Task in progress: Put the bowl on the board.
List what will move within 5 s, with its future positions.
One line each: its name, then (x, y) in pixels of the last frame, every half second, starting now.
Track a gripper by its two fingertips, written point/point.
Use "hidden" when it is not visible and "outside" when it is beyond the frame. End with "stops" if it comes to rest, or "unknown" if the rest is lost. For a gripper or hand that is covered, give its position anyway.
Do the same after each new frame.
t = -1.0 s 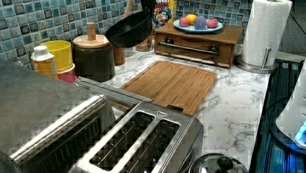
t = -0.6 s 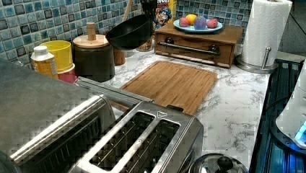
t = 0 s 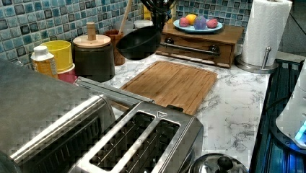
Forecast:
black bowl: (139, 43) (168, 54) (183, 58) (179, 61) (179, 66) stops
black robot gripper: (157, 34)/(160, 34) (185, 45)/(188, 45) (199, 51)/(202, 50) (195, 53)/(198, 53) (196, 63)/(201, 62) (192, 65)/(207, 63) stops

